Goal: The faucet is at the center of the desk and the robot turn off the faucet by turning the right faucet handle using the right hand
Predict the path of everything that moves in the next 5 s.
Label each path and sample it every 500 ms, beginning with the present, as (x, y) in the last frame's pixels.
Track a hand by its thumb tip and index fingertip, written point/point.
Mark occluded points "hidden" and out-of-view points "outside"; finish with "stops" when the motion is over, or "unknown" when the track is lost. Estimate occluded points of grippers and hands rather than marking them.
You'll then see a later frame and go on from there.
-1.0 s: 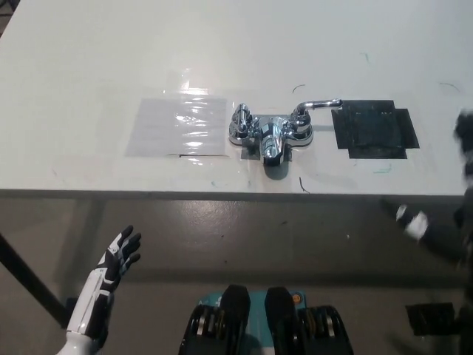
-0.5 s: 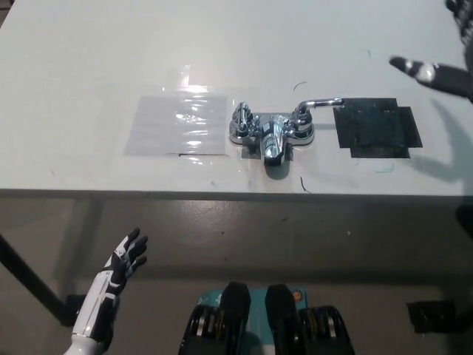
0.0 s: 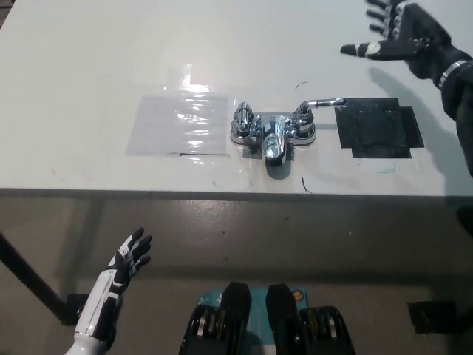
chrome faucet lever handle: (316, 110) (316, 110) (316, 110) (316, 110) (314, 110) (309, 110) (299, 109) (293, 111) (284, 114) (289, 116) (295, 117)
left robot hand: (131, 237)/(142, 229) (135, 229)/(145, 220) (141, 229)/(152, 221) (142, 229)/(153, 220) (143, 229)/(154, 220) (142, 230)/(153, 222) (141, 233)/(152, 225) stops
right robot hand: (341, 50)/(366, 0) (325, 69)/(342, 14) (308, 89)/(324, 37) (298, 110)/(314, 61) (294, 125)/(311, 79) (290, 127)/(303, 82) (281, 132)/(289, 84) (274, 136)/(279, 83) (259, 134)/(265, 78) (252, 130)/(282, 76) (253, 126)/(299, 77)

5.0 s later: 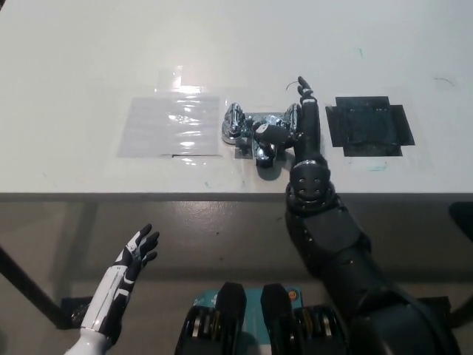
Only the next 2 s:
left robot hand: (139, 233)/(150, 224) (138, 231)/(149, 223) (138, 231)/(149, 223) (132, 229)/(142, 221) (122, 226)/(132, 217)
right robot hand: (253, 126)/(299, 77) (265, 64)/(340, 23) (341, 38)/(441, 0) (367, 156)/(448, 116) (340, 264)/(411, 184)

